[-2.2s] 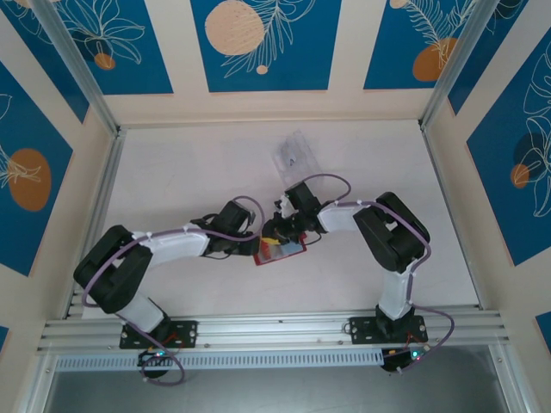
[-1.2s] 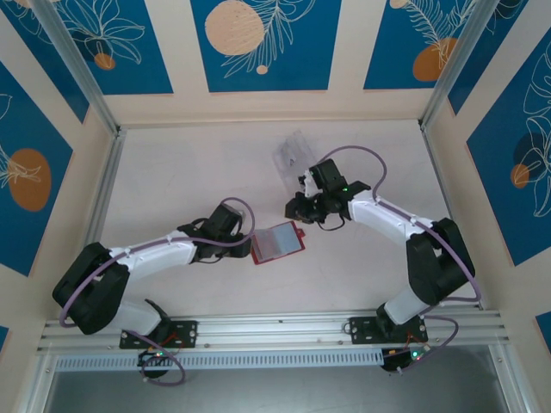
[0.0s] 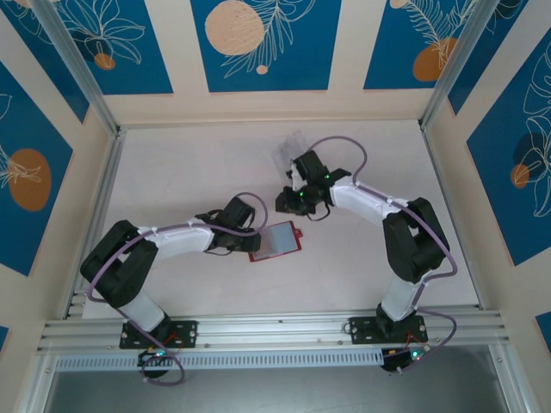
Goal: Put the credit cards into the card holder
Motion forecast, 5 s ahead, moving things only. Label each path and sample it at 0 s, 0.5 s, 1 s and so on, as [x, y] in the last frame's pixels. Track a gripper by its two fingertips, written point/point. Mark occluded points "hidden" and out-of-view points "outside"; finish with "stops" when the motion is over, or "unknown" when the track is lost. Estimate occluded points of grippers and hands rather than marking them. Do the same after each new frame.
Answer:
white credit card: [288, 156] [288, 156] [288, 156] [288, 156] [288, 156] [288, 156] [288, 155] [287, 151] [285, 144] [287, 174] [283, 227]
robot's right gripper: [278, 210]/[284, 211] [285, 148]/[296, 148] [284, 145]/[294, 142] [286, 150]/[295, 147] [284, 151]/[293, 149] [282, 155]/[289, 152] [283, 154]/[288, 153] [285, 152]/[286, 152] [284, 142]/[285, 142] [292, 178]/[293, 178] [288, 218]/[288, 219]

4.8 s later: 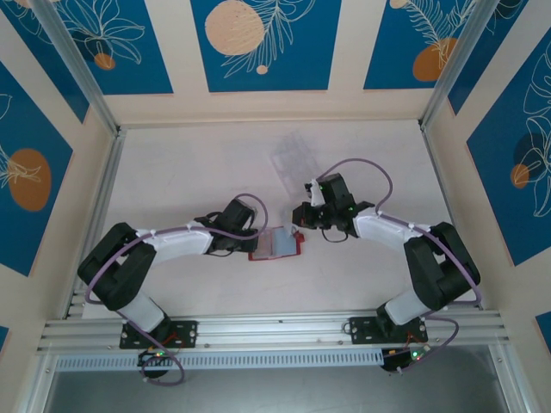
white credit card: [289, 223] [275, 232] [276, 233] [278, 233] [279, 233] [281, 232] [278, 236] [275, 237] [274, 239] [272, 241] [269, 239]
robot's right gripper: [292, 218]/[293, 218] [279, 228]/[279, 228] [283, 236]/[283, 236] [282, 233]/[282, 233] [282, 231]/[283, 231] [284, 232]/[285, 233] [281, 234]/[282, 234] [278, 236]/[279, 236] [279, 238]/[279, 238] [279, 240]/[279, 240] [271, 239]/[271, 239]

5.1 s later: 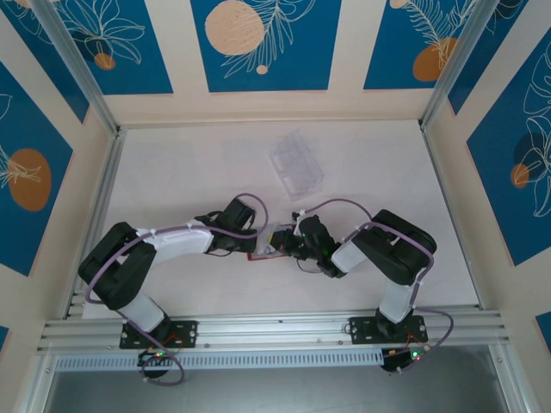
robot's left gripper: [251, 243]/[253, 243] [251, 243]/[254, 243] [252, 242]/[255, 243] [253, 242]/[255, 243] [252, 242]/[255, 243] [251, 243]/[257, 244] [248, 244]/[255, 244] [242, 253]/[247, 253] [243, 255]/[247, 255] [244, 256]/[249, 256] [239, 255]/[244, 255]
robot's right gripper: [270, 239]/[270, 239] [265, 237]/[273, 240] [274, 230]/[275, 230] [277, 238]/[278, 238] [273, 238]/[273, 239] [276, 229]/[282, 230] [288, 237]/[307, 236] [294, 235]/[303, 234] [303, 231]/[304, 231] [296, 223]/[297, 223] [258, 228]/[258, 228]

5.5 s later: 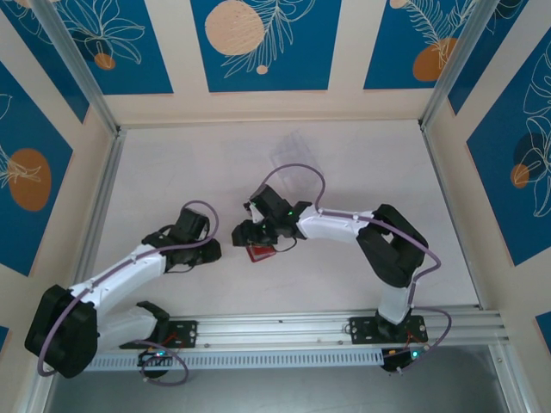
red card holder: [260, 244] [258, 244] [258, 243] [258, 243] [257, 243] [263, 239] [288, 229] [295, 244] [293, 250] stops
robot's left gripper: [210, 253]/[217, 251] [215, 241]/[222, 240] [232, 237]/[238, 236] [239, 245]/[244, 245] [238, 247]/[243, 247] [238, 247]/[243, 247] [232, 245]/[242, 244] [223, 246]/[233, 246] [213, 245]/[222, 244] [270, 229]/[275, 229] [282, 238]/[287, 238]
robot's right gripper: [235, 242]/[247, 242] [256, 226]/[260, 226] [256, 250]/[256, 250] [254, 249]/[257, 249] [262, 231]/[275, 233] [256, 245]/[261, 246] [302, 226]/[305, 226] [308, 246]/[314, 244] [272, 254]/[290, 247] [295, 245]/[313, 240] [303, 245]/[310, 243]

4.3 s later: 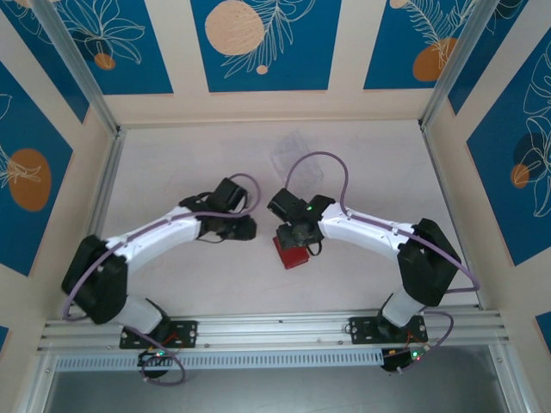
robot's left gripper: [246, 233]/[253, 233] [281, 235]/[286, 236] [284, 238]/[288, 239] stops
robot's right gripper: [287, 241]/[305, 236] [299, 245]/[309, 242] [307, 245]/[312, 243] [310, 240]/[316, 239] [303, 242]/[313, 241] stops

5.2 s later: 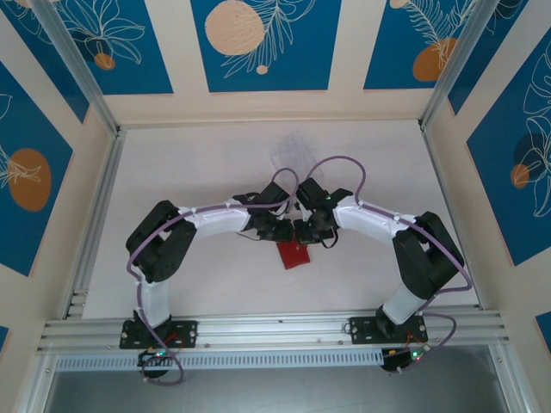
robot's right gripper: [303, 241]/[303, 240] [297, 244]/[299, 244] [295, 245]/[300, 245] [295, 245]/[299, 245] [295, 245]/[300, 246] [295, 245]/[296, 245] [296, 247]/[297, 247] [296, 249]/[297, 249] stops

